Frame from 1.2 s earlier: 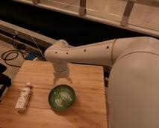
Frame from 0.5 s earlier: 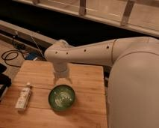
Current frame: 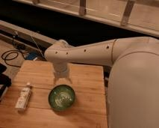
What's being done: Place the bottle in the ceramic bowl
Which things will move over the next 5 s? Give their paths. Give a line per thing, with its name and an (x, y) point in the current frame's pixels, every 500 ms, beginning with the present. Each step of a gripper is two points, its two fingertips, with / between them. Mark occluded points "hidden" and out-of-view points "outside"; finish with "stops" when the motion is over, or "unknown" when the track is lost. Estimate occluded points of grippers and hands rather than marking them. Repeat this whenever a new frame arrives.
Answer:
robot's right gripper: (56, 84)/(71, 82) (56, 84)/(71, 82) (56, 84)/(71, 82) (51, 82)/(67, 79) (31, 83)/(48, 77) (31, 82)/(47, 77) (21, 82)/(37, 75) (6, 86)/(22, 78) (8, 86)/(24, 79) (13, 88)/(28, 81) (20, 92)/(35, 87)

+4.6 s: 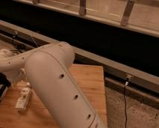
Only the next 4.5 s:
white labeled bottle: (24, 98) (24, 98) (24, 98) (26, 97) (29, 91) (41, 86) (46, 85) (51, 84) (57, 85) (58, 86)
robot's right gripper: (16, 89)/(32, 83) (20, 93)/(35, 87) (18, 96)/(33, 91) (23, 98)/(33, 95) (28, 90)/(30, 89) (43, 83)/(44, 82) (47, 82)/(49, 82) (51, 81)/(52, 81) (58, 83)/(60, 83) (58, 83)/(62, 83)

